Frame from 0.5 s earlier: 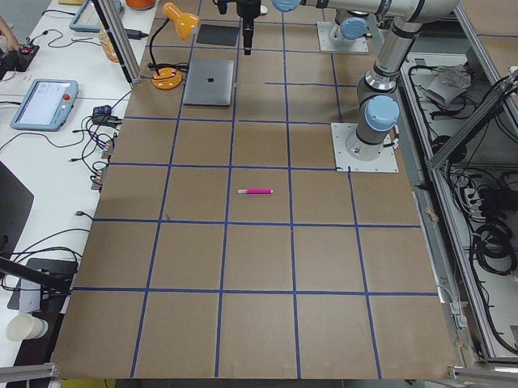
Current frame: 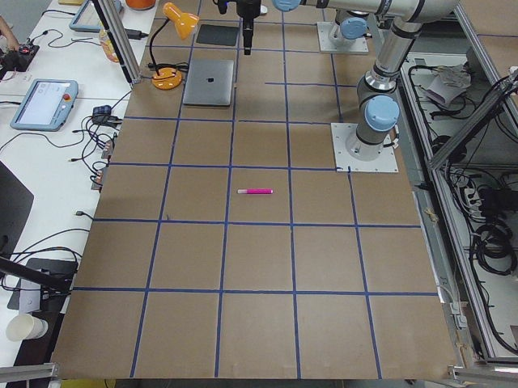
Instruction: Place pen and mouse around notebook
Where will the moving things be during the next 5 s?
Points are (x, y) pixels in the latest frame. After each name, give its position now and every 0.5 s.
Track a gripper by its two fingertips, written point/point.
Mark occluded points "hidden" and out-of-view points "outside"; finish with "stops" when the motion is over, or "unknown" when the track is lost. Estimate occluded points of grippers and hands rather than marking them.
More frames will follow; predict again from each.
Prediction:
pink pen: (255, 192) (255, 192) (255, 192) (255, 192) (255, 192) (255, 191) (255, 190) (257, 175) (261, 147) (261, 119) (258, 90)
robot's left gripper: (248, 55)/(248, 40) (248, 56)/(248, 40) (243, 75)/(244, 59) (242, 133)/(245, 113) (243, 178)/(246, 159) (245, 195)/(248, 176) (247, 194)/(248, 185) (248, 190)/(248, 186) (256, 161)/(255, 158) (257, 119)/(255, 117) (256, 93)/(253, 91)
robot's right gripper: outside outside outside outside (248, 5)/outside (250, 10)/(257, 2) (254, 12)/(260, 3) (255, 12)/(261, 4) (256, 13)/(262, 5) stops

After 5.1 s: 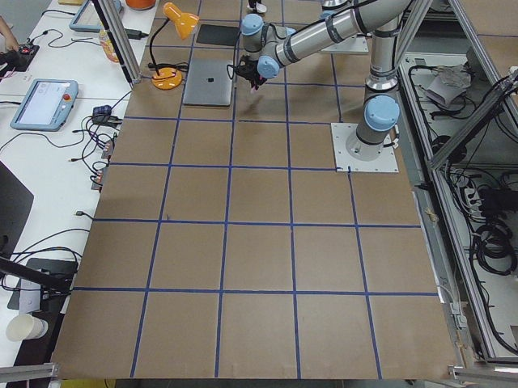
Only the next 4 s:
white computer mouse: (257, 7) (245, 4) (231, 8) (220, 15) (216, 24) (213, 30) stops
robot's left gripper: (257, 89)/(254, 88) (261, 85)/(258, 84) (262, 87)/(255, 85) (257, 79)/(244, 69) (258, 65)/(254, 51) (256, 64)/(256, 50) (244, 62)/(244, 45) stops
robot's right gripper: (257, 13)/(261, 7) (247, 10)/(250, 4) (233, 13)/(235, 7) (220, 24)/(221, 17) (216, 33)/(217, 26) (215, 36)/(216, 30) (214, 32)/(216, 21) (224, 7)/outside outside

